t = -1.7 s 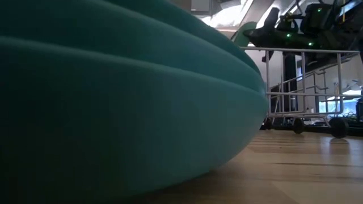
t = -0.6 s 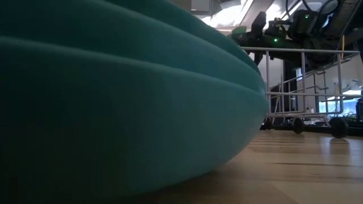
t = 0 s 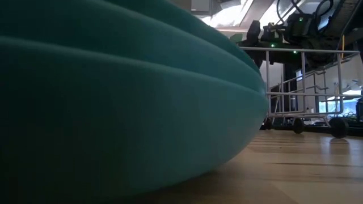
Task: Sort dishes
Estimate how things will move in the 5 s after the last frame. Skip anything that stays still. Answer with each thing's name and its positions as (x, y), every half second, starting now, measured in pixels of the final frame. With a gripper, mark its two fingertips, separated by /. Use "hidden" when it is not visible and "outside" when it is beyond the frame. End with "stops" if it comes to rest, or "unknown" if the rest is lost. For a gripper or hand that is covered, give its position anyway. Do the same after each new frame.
wire dish rack: (290, 91) (291, 90) (293, 89) (295, 89) (301, 90) (307, 90) stops
black robot gripper: (234, 44)/(236, 48) (232, 50)/(235, 54) (231, 56)/(233, 60) (230, 61)/(233, 65) (231, 66)/(234, 70) (235, 74)/(238, 78) (238, 77)/(241, 81) (241, 72)/(245, 76) (247, 71)/(253, 74) (254, 69)/(260, 73) (265, 54)/(265, 60)

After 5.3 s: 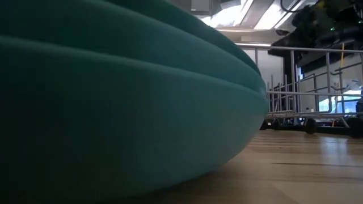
stack of green bowls: (116, 97) (116, 97) (116, 97) (116, 97) (116, 97) (116, 97) (116, 97) (116, 97) (126, 96) (130, 95) (135, 96)
black robot gripper: (271, 45)/(268, 53) (276, 31)/(289, 23) (276, 31)/(289, 22) (276, 31)/(290, 26) stops

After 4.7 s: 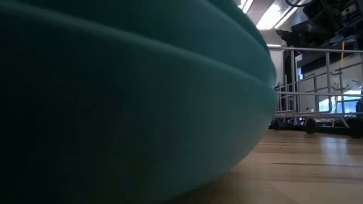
stack of green bowls: (128, 95) (140, 96) (152, 96) (162, 96) stops

